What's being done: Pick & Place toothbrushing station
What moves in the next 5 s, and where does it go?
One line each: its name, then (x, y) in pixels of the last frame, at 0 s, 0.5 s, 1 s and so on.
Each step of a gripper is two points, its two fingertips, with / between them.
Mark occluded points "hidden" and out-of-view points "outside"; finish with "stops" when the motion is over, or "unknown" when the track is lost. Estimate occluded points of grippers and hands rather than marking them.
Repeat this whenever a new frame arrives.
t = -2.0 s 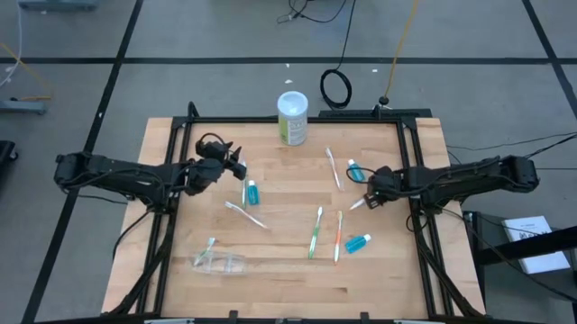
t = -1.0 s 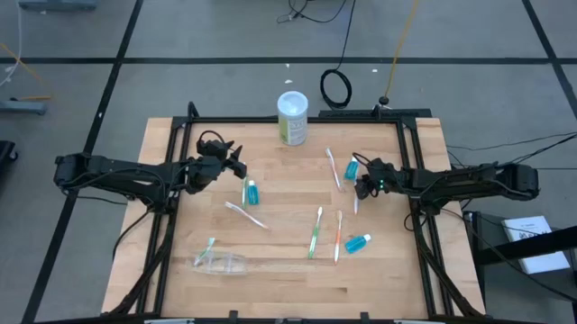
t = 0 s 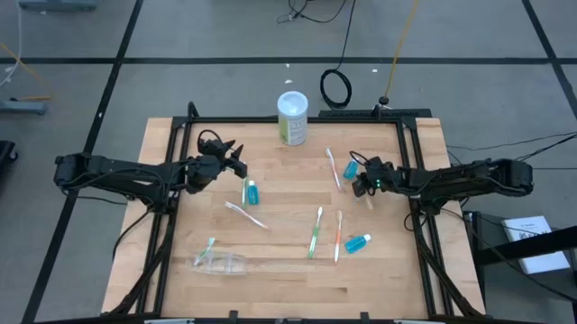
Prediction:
orange and white toothbrush: (362, 188) (371, 186) hidden (307, 184) (305, 184) (306, 182) (304, 179) (305, 161) (316, 168) (316, 174) (315, 178)
orange and white toothbrush: (334, 168) (334, 168) (321, 171) (320, 170) (320, 169) stops
robot's left gripper: (236, 140)/(243, 145) (236, 140)/(243, 144) (238, 139)/(245, 144) (260, 146)/(265, 152) (258, 142)/(264, 148) (258, 142)/(264, 148) (258, 141)/(264, 148) (272, 149)/(275, 157) (303, 162)/(303, 173) (308, 157)/(310, 168) (311, 162)/(312, 171)
robot's right gripper: (361, 179)/(363, 178) (358, 176)/(358, 176) (343, 168)/(343, 168) (333, 178)/(334, 176) (314, 185)/(315, 174) (316, 190)/(317, 184) (312, 179)/(312, 178) (316, 159)/(316, 158) (316, 169)/(316, 168) (315, 176)/(315, 175) (315, 176)/(315, 175)

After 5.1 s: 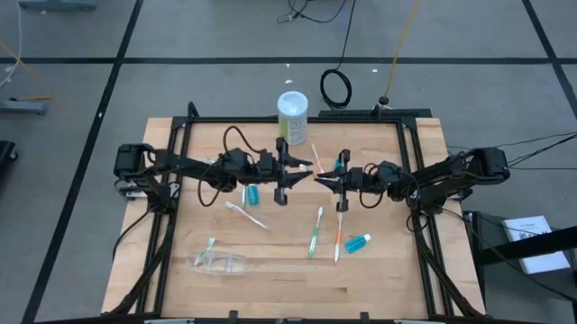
orange and white toothbrush: (315, 178) (306, 184) (284, 200) (265, 217) (247, 234) (228, 251) (230, 254) (232, 256) stops
robot's left gripper: (312, 165)/(312, 171) (311, 165)/(311, 166) (284, 195)/(283, 196) (253, 243)/(253, 244) (237, 234)/(237, 235) (230, 238)/(230, 239) (231, 243)/(231, 245) (235, 245)/(235, 248) (236, 243)/(236, 247) (236, 239)/(238, 247) (237, 241)/(238, 254)
robot's right gripper: (314, 176)/(314, 175) (314, 178)/(314, 175) (317, 181)/(317, 177) (317, 180)/(317, 177) (318, 174)/(319, 170) (320, 165)/(320, 161) stops

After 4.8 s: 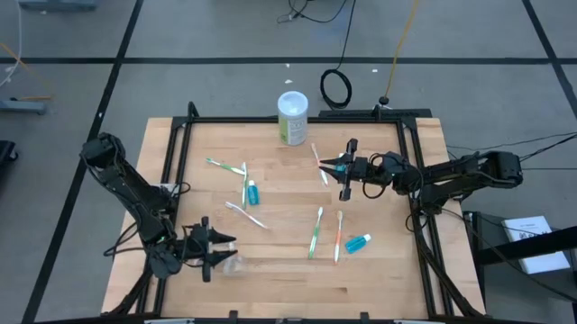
robot's left gripper: (237, 240)/(238, 252) (237, 241)/(238, 254) (233, 254)/(231, 268) (233, 251)/(232, 263) (232, 237)/(232, 252) (230, 211)/(233, 225) (226, 198)/(232, 208) (235, 210)/(238, 221) (243, 183)/(249, 193) (253, 182)/(258, 192) (254, 187)/(259, 196)
robot's right gripper: (320, 165)/(320, 161) (320, 165)/(320, 161) (320, 165)/(320, 161) (320, 165)/(320, 161) (312, 191)/(311, 186) (282, 235)/(280, 231) (273, 279)/(271, 275) (293, 233)/(293, 228) (325, 223)/(327, 217) (335, 236)/(339, 230) (336, 219)/(341, 214)

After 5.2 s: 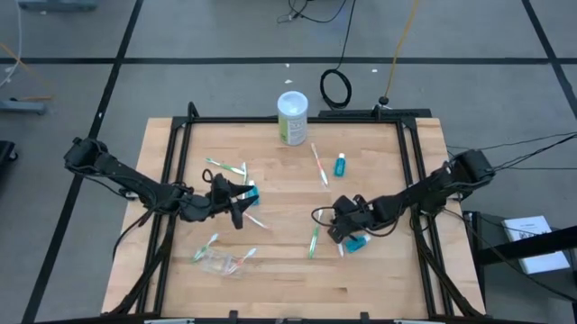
orange and white toothbrush: (338, 232) (335, 229) (339, 224) (321, 216) (314, 214) (314, 214) (313, 216) stops
small blue mouthwash bottle: (358, 243) (356, 243) (375, 232) (380, 230) stops
robot's left gripper: (254, 187)/(259, 196) (254, 187)/(259, 196) (253, 187)/(258, 196) (254, 188)/(259, 197) (274, 203)/(275, 215) (307, 209)/(307, 221) (315, 204)/(316, 217) (316, 202)/(316, 215) (316, 203)/(317, 216) (324, 215)/(323, 228) (325, 208)/(325, 220)
robot's right gripper: (336, 215)/(341, 210) (340, 210)/(342, 206) (330, 207)/(330, 206) (308, 201)/(308, 200) (303, 202)/(303, 201) (304, 203)/(304, 201) (304, 205)/(304, 204) (304, 207)/(305, 205) stops

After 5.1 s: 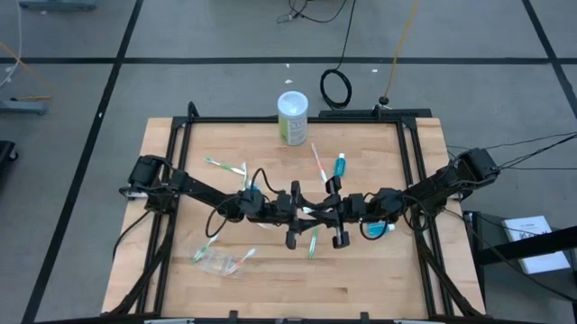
orange and white toothbrush: (315, 220) (309, 224) (308, 230) (304, 232) (303, 232) (305, 231) (307, 232) (307, 232) (307, 231) stops
robot's left gripper: (325, 209)/(325, 219) (324, 223)/(324, 225) (311, 228)/(311, 229) (307, 228)/(307, 229) (306, 228)/(307, 229) (308, 227)/(308, 229) (310, 230)/(310, 232) (313, 217)/(314, 231) (314, 218)/(314, 225) (315, 215)/(316, 217) (315, 213)/(316, 216)
robot's right gripper: (307, 210)/(307, 208) (304, 214)/(304, 212) (308, 221)/(307, 211) (303, 228)/(302, 218) (308, 235)/(307, 227) (304, 239)/(304, 232) (304, 236)/(304, 235) (304, 235)/(304, 234) (303, 234)/(303, 233) (302, 226)/(302, 225) (302, 226)/(302, 225)

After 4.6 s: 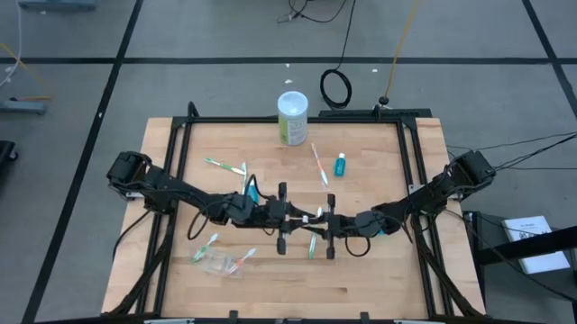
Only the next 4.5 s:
orange and white toothbrush: (309, 229) (310, 229) (271, 249) (237, 256) (228, 255) (231, 257) (235, 260) (239, 265) stops
green and white toothbrush: (205, 248) (205, 248) hidden (205, 248) hidden hidden (209, 249) (225, 253) (232, 257) (234, 258)
robot's left gripper: (316, 214)/(316, 218) (315, 214)/(315, 215) (280, 232)/(280, 233) (227, 245)/(228, 246) (229, 242)/(229, 243) (236, 247)/(236, 247) (241, 249)/(241, 250) (244, 244)/(246, 255) (246, 247)/(246, 260) (245, 246)/(245, 260)

